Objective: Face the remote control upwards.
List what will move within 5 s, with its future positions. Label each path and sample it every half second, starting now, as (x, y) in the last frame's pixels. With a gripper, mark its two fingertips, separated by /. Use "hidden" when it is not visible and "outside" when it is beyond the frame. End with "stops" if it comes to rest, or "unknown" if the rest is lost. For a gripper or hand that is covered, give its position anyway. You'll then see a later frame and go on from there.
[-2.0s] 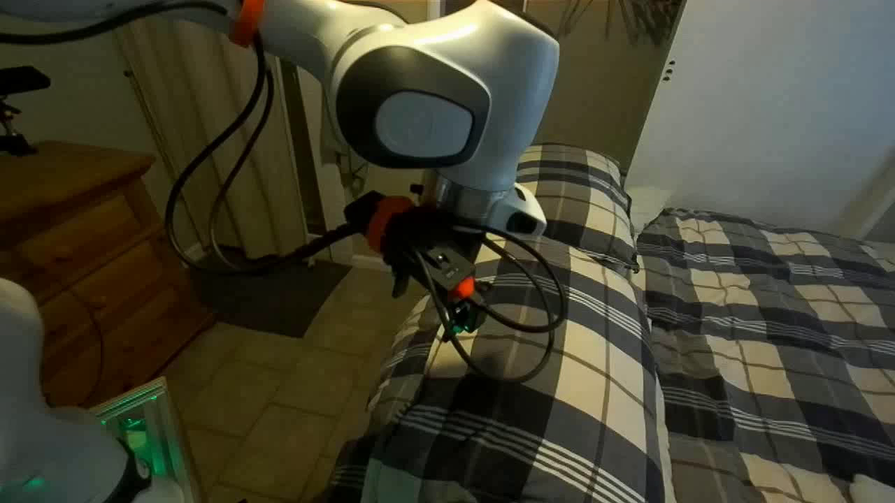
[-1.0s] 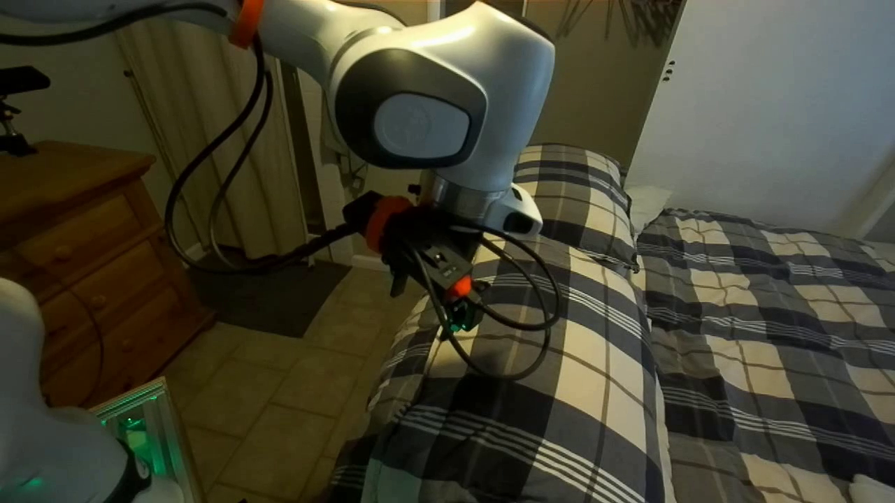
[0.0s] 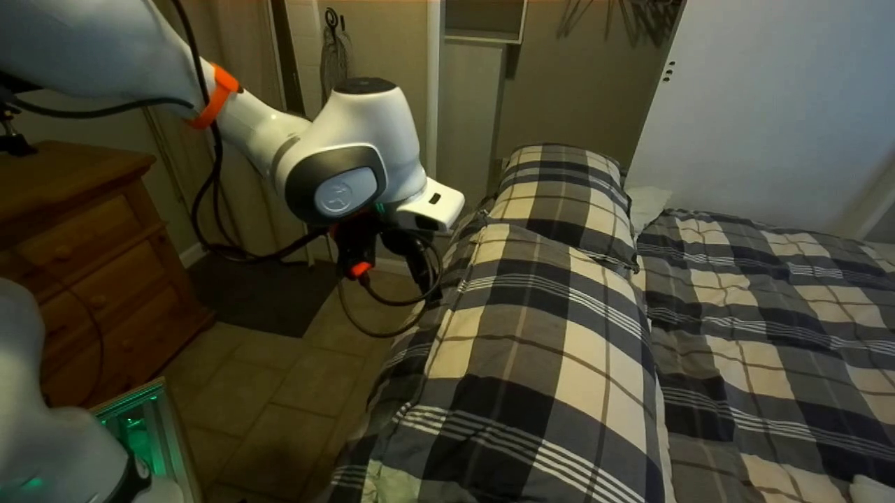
gripper: (435, 306)/(420, 274) (424, 334)/(420, 300) (431, 348)/(431, 315) (433, 349)/(431, 316) (429, 351)/(435, 318) (429, 357)/(438, 324) (426, 366)/(432, 335) (431, 371)/(434, 343) (435, 372)/(439, 344) (443, 366)/(446, 339) (451, 363)/(452, 335)

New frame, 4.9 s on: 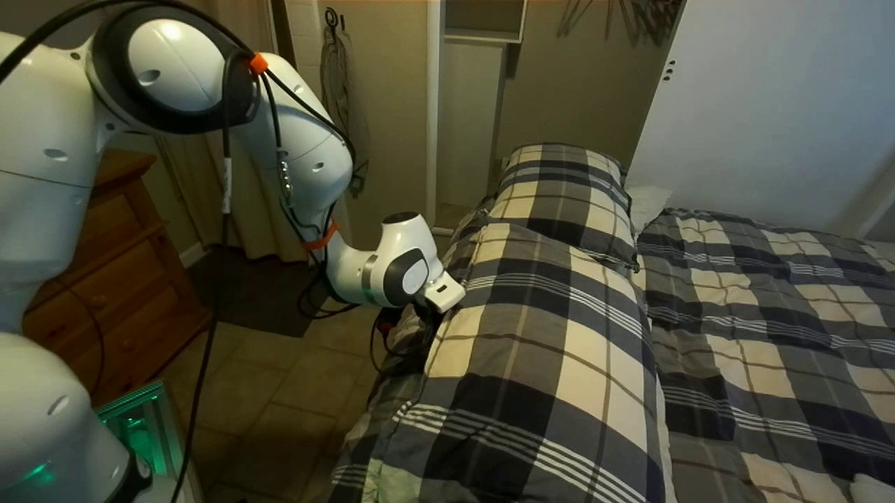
gripper: (450, 364)/(452, 337) (455, 360)/(457, 334) (456, 362)/(459, 336) (456, 368)/(459, 339) (459, 372)/(460, 345) (459, 369)/(460, 349) (451, 367)/(448, 349) (442, 361)/(435, 347) (447, 363)/(435, 352) (438, 360)/(424, 352) (445, 363)/(429, 357)

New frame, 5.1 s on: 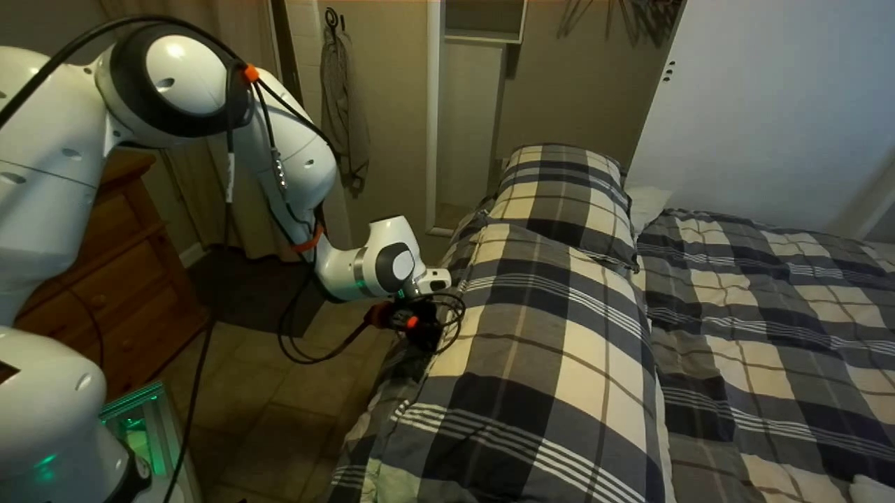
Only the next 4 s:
gripper: (447, 362)/(430, 358) (443, 367)/(424, 365) (453, 363)/(434, 364) (458, 353)/(430, 353) (454, 332)/(428, 330) (453, 305)/(432, 300) (445, 283)/(430, 274) (437, 263)/(431, 250) (433, 247)/(430, 233)

